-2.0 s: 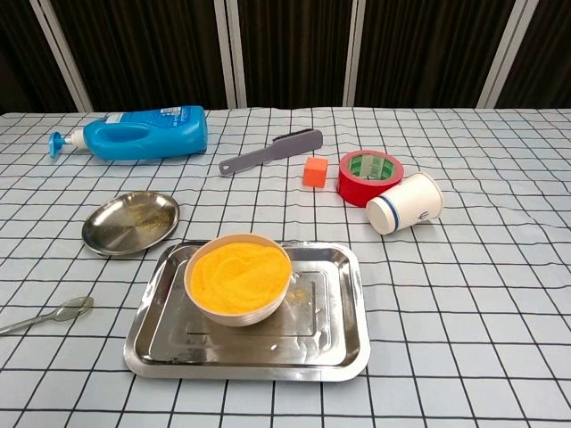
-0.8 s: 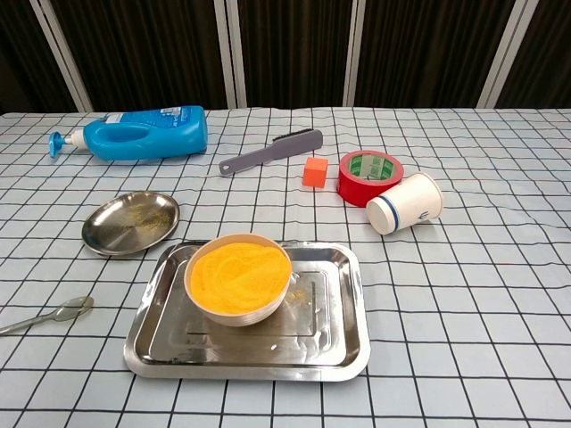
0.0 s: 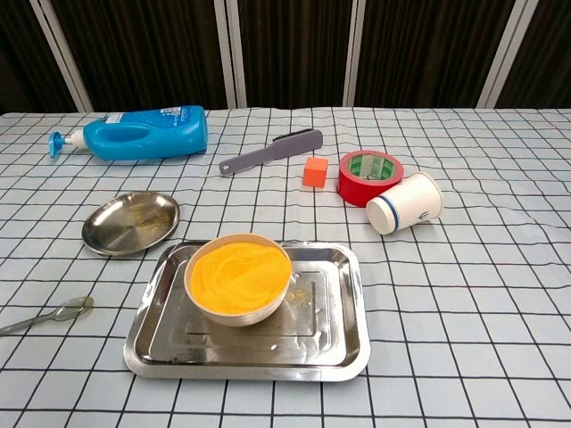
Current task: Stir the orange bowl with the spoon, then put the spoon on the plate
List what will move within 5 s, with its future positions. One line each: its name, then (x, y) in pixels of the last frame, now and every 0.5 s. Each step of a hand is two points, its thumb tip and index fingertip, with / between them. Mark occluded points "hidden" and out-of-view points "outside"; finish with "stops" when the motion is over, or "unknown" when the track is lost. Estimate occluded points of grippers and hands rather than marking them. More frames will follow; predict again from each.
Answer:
clear plastic spoon: (46, 317) (46, 317) (46, 317) (46, 317) (46, 318) (47, 317) (46, 323) (43, 311) (64, 255) (126, 236) (183, 250)
five-fingered robot hand: outside outside (0, 334)/(0, 321) (0, 337)/(0, 321) (0, 339)/(0, 323) (0, 339)/(0, 325) (0, 341)/(0, 328) (0, 324)/(0, 310) (18, 263)/(22, 250) (79, 238)/(84, 226) (128, 255)/(139, 226)

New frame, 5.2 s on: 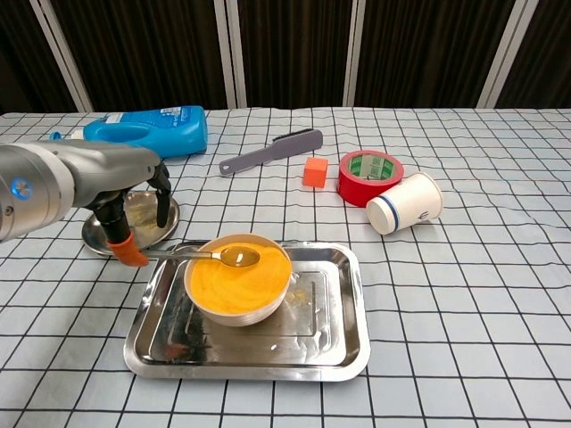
clear plastic spoon: (205, 256) (205, 256) (205, 256) (205, 256) (205, 256) (205, 256) (205, 260) (205, 267) (203, 264) (203, 241) (207, 217)
five-fingered robot hand: (147, 262)/(161, 226) (125, 239)/(141, 194) (92, 227)/(100, 202) (128, 243)/(134, 225) (148, 252)/(153, 236) (156, 256)/(161, 239) (159, 257)/(163, 244) (161, 259)/(163, 250) (159, 255)/(161, 246) (163, 224)/(166, 217) (173, 187)/(179, 181)

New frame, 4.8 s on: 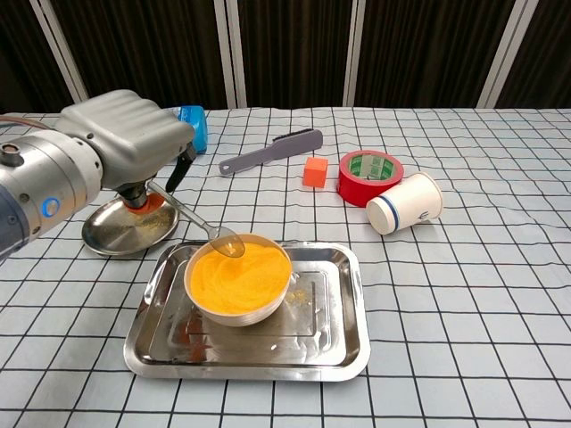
clear plastic spoon: (201, 222) (217, 210) (224, 207) (226, 216) (242, 233) (255, 227) (252, 223) (215, 217) (230, 230) (253, 226) (260, 230)
five-fingered robot hand: (163, 197)/(169, 191) (187, 173)/(195, 167) (208, 168)/(218, 164) (214, 178)/(225, 174) (232, 194)/(243, 190) (245, 188)/(256, 184) (239, 185)/(250, 182) (202, 177)/(214, 175) (219, 193)/(231, 190) (244, 190)/(255, 187) (248, 194)/(260, 191)

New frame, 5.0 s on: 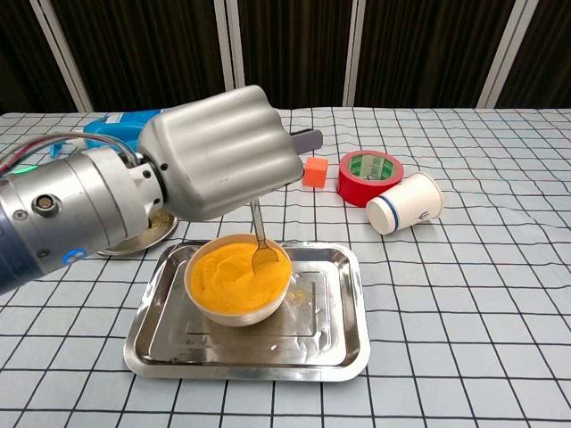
clear plastic spoon: (260, 230) (250, 223) (261, 227) (257, 240) (233, 234) (244, 220) (251, 226) (256, 245) (233, 232) (223, 222) (219, 225)
five-fingered robot hand: (248, 194)/(260, 191) (235, 189)/(247, 183) (247, 192)/(258, 186) (239, 200)/(251, 196) (215, 195)/(228, 191) (224, 178)/(232, 173) (231, 184)/(241, 178) (236, 205)/(249, 201) (213, 193)/(226, 189) (203, 184)/(216, 180) (201, 187)/(214, 183)

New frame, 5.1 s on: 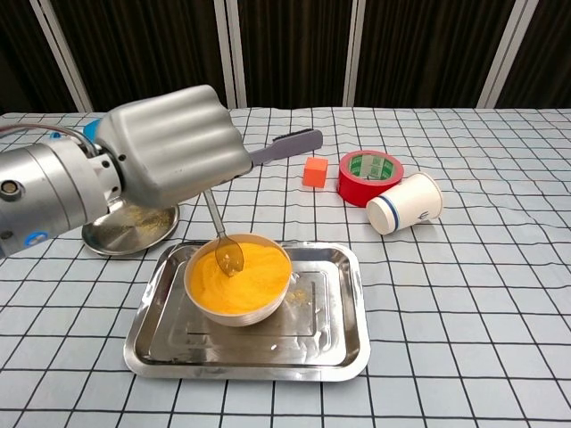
clear plastic spoon: (219, 226) (240, 226) (257, 225) (257, 232) (240, 226) (226, 212) (223, 218) (208, 198) (140, 162) (88, 177) (93, 195)
five-fingered robot hand: (201, 188)/(213, 184) (224, 193)/(236, 187) (243, 194)/(255, 189) (244, 204)/(256, 198) (225, 196)/(234, 190) (206, 174)/(215, 169) (207, 184)/(219, 179) (193, 170)/(203, 165) (115, 135)/(122, 127) (59, 157)/(63, 148) (65, 179)/(67, 171)

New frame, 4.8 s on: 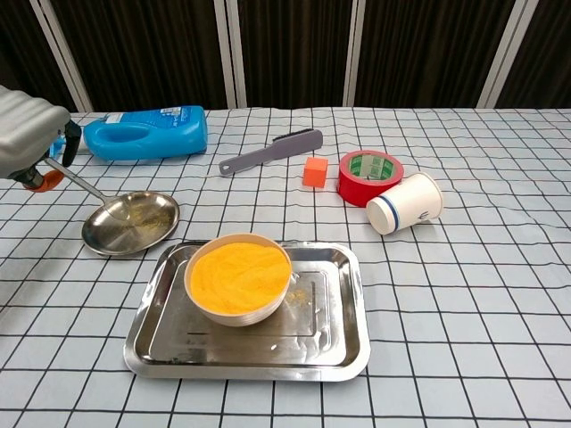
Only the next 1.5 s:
clear plastic spoon: (91, 190) (95, 202) (96, 206) (101, 219)
five-fingered robot hand: (63, 174)/(66, 165) (67, 186)/(70, 179) (68, 191)/(70, 181) (65, 192)/(73, 173)

